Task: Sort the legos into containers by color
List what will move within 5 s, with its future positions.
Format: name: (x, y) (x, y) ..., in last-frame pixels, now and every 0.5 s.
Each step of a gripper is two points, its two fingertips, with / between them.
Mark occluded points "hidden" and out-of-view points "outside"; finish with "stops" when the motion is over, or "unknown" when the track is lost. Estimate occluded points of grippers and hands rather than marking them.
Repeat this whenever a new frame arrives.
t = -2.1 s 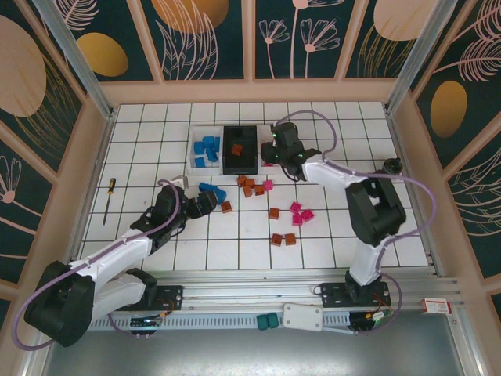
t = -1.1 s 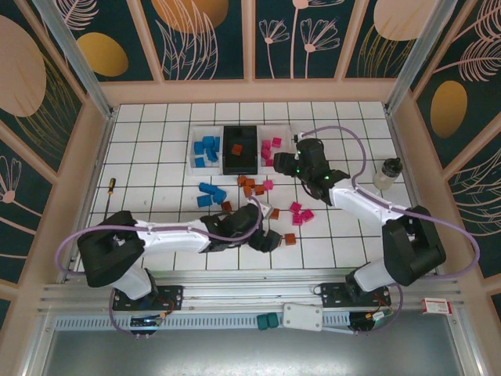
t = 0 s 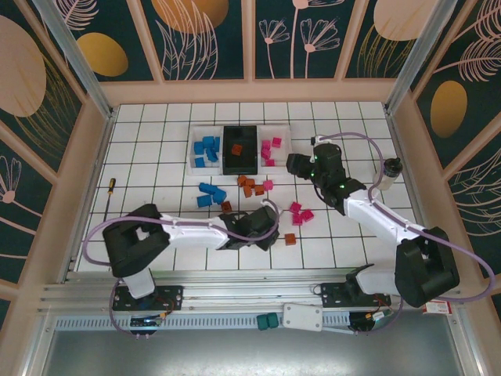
orange lego brick: (290, 239) (290, 239) (290, 239) (290, 239) hidden hidden hidden hidden hidden (236, 157) (236, 157)
robot's left gripper: (266, 228)/(273, 233) (236, 157)/(244, 157) (235, 137)/(250, 136) (224, 132)/(249, 129) (204, 180)/(228, 177) (193, 185)/(217, 182) (187, 194)/(212, 189) (186, 199)/(211, 194) (189, 201)/(214, 196) (194, 202)/(218, 198) (194, 199)/(218, 195)
robot's right gripper: (292, 158)/(311, 160) (294, 163)/(313, 165) (296, 169)/(314, 172) (280, 208)/(297, 208) (278, 236)/(295, 235) (270, 228)/(277, 226) (237, 152)/(243, 151) (231, 141)/(246, 139) (253, 189)/(270, 185) (266, 211)/(282, 209) (266, 209)/(273, 208)

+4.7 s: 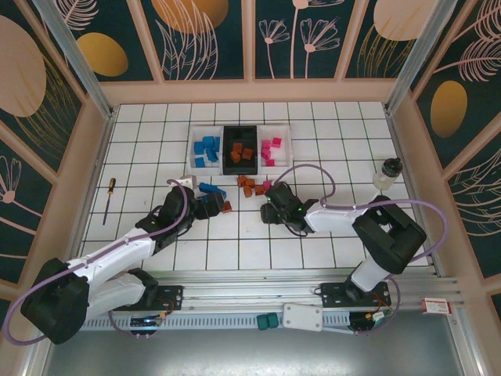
orange lego brick: (226, 207) (226, 207) (226, 207) (226, 207) (226, 207) hidden hidden hidden (247, 161) stops
robot's left gripper: (195, 201)/(219, 197) (191, 197)/(216, 193) (190, 199)/(215, 196) (200, 205)/(221, 205) (215, 210)/(233, 210) (221, 205)/(234, 205) (229, 199)/(236, 199) (237, 144)/(244, 143) (231, 139)/(256, 136) (218, 178)/(242, 178) (208, 193)/(233, 191)
robot's right gripper: (266, 212)/(280, 210) (255, 192)/(262, 191) (232, 140)/(239, 140) (231, 139)/(247, 137) (247, 152)/(264, 150) (254, 149)/(271, 148) (269, 156)/(286, 157) (277, 162)/(294, 163) (283, 173)/(300, 174) (290, 198)/(308, 200) (292, 202)/(308, 203)

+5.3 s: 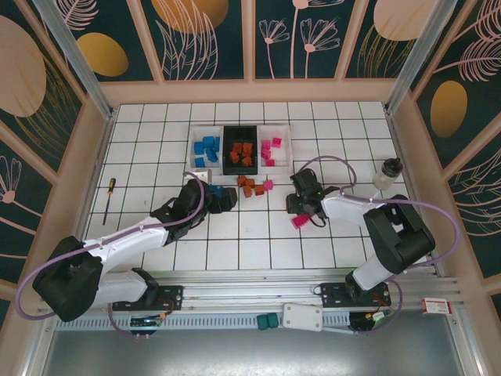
pink lego brick: (297, 222) (297, 222) (297, 222) (297, 222) hidden hidden hidden hidden hidden (279, 160) (279, 160)
robot's left gripper: (207, 194)/(232, 191) (204, 193)/(229, 191) (201, 198)/(226, 196) (236, 206)/(259, 213) (291, 218)/(305, 232) (295, 220)/(301, 227) (283, 210)/(287, 214) (275, 151)/(280, 152) (269, 141)/(285, 141) (250, 137)/(274, 137) (214, 186)/(238, 185)
robot's right gripper: (292, 205)/(304, 204) (279, 172)/(286, 172) (270, 141)/(281, 142) (280, 138)/(296, 141) (306, 149)/(322, 155) (310, 148)/(326, 154) (315, 151)/(330, 158) (315, 165)/(330, 172) (310, 180)/(326, 186) (297, 199)/(314, 203) (296, 214)/(311, 215)

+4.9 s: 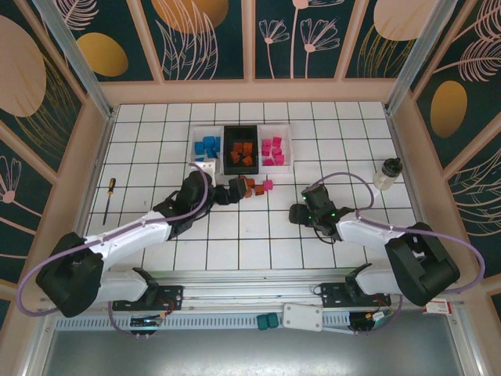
robot's left gripper: (218, 182)/(242, 181) (207, 190)/(232, 188) (201, 196)/(226, 194) (196, 199)/(221, 196) (194, 203)/(216, 200) (193, 202)/(210, 199) (197, 187)/(207, 184) (206, 147)/(215, 144) (194, 140)/(218, 131) (169, 169)/(194, 160) (159, 184)/(184, 173)
robot's right gripper: (295, 213)/(311, 215) (286, 205)/(296, 205) (274, 141)/(283, 143) (264, 133)/(280, 136) (265, 148)/(282, 149) (266, 146)/(283, 148) (268, 153)/(285, 155) (268, 168)/(284, 169) (230, 198)/(244, 190) (214, 197)/(228, 187) (215, 201)/(222, 195)

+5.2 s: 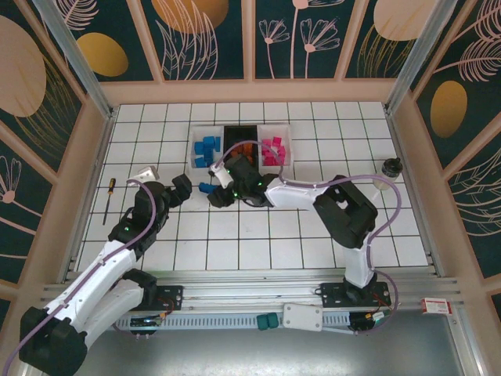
long blue lego brick: (208, 188) (208, 189) hidden hidden hidden hidden hidden hidden hidden (201, 155) (201, 155)
robot's left gripper: (157, 189)/(182, 177) (159, 196)/(183, 184) (172, 200)/(196, 190) (189, 191)/(216, 189) (197, 185)/(218, 186) (200, 186)/(216, 186) (195, 184)/(210, 183) (202, 150)/(216, 148) (198, 137)/(224, 132) (195, 175)/(220, 171) (190, 179)/(216, 175)
robot's right gripper: (211, 197)/(218, 191) (197, 143)/(205, 139) (195, 137)/(210, 132) (225, 149)/(241, 146) (234, 148)/(249, 145) (236, 147)/(252, 144) (241, 151)/(257, 148) (248, 160)/(263, 157) (259, 183)/(274, 182) (262, 179)/(273, 180) (270, 183)/(280, 185)

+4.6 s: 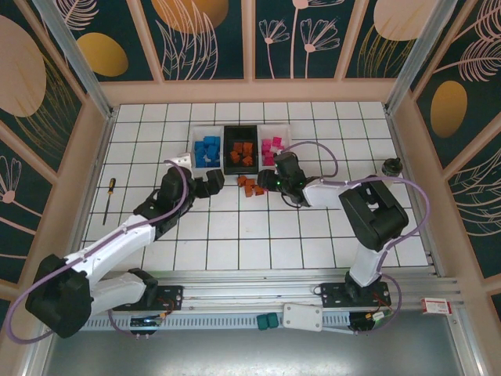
robot's left gripper: (193, 176)/(218, 172) (190, 181)/(215, 177) (190, 183)/(215, 179) (190, 188)/(215, 184) (190, 191)/(214, 187) (189, 192)/(213, 187) (188, 192)/(212, 188) (188, 193)/(213, 189) (189, 195)/(213, 190) stops
robot's right gripper: (262, 178)/(272, 179) (275, 186)/(286, 187) (274, 192)/(289, 193) (273, 171)/(281, 171) (266, 133)/(279, 135) (249, 161)/(265, 159) (257, 191)/(269, 189) (255, 191)/(268, 189) (267, 190)/(273, 190) (237, 154)/(244, 153) (230, 141)/(245, 140)

